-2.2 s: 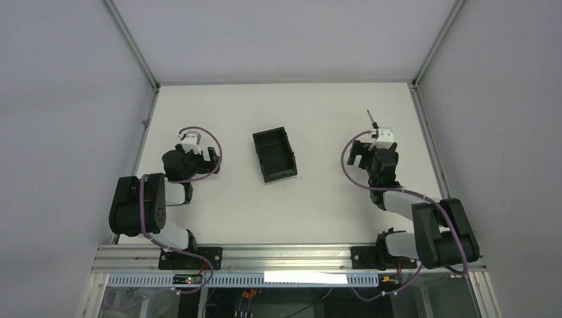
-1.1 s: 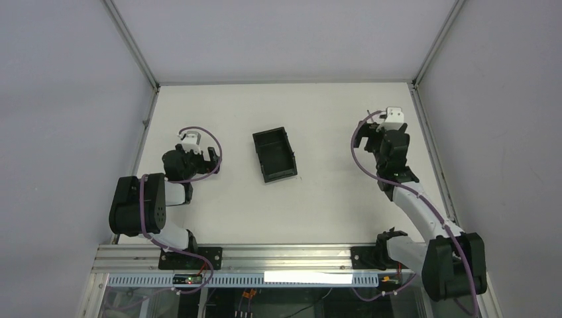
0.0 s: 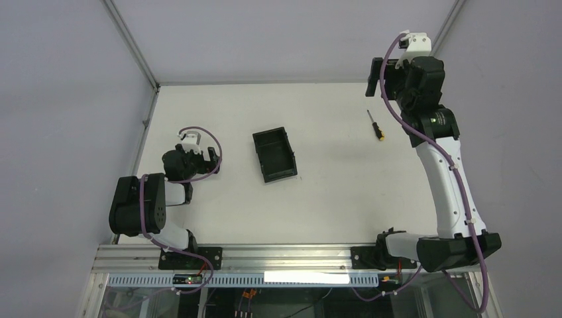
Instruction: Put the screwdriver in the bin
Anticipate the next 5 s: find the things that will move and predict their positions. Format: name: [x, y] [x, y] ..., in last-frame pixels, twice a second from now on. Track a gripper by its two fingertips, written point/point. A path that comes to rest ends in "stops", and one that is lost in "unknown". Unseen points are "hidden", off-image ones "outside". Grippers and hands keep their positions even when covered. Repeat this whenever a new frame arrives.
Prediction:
screwdriver with yellow and black handle: [376, 126] [376, 126] [376, 126] [376, 126] [376, 125] [380, 118] [389, 97] [388, 80] [354, 84] [306, 96] [281, 113]
right gripper: [369, 95]/[387, 98] [369, 97]/[385, 99] [367, 111]/[381, 112] [367, 126]/[379, 127] [371, 131]/[379, 132] [377, 124]/[383, 124] [386, 103]/[393, 103] [384, 88]/[391, 88] [352, 94]/[359, 93] [304, 108]/[311, 106] [279, 125]/[286, 123]

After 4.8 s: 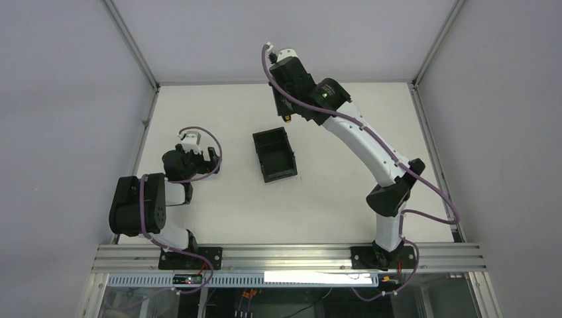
screwdriver with yellow and black handle: [283, 102] [279, 128] [278, 145] [277, 153] stops
right gripper: [281, 115]/[288, 113] [276, 138]/[283, 136] [276, 154]/[282, 153] [275, 162]/[281, 160] [272, 165]/[283, 162] [270, 159]/[282, 155] [267, 144]/[280, 139] [265, 126]/[280, 121] [265, 114]/[280, 110] [323, 96]/[340, 96] [368, 89]/[386, 92]

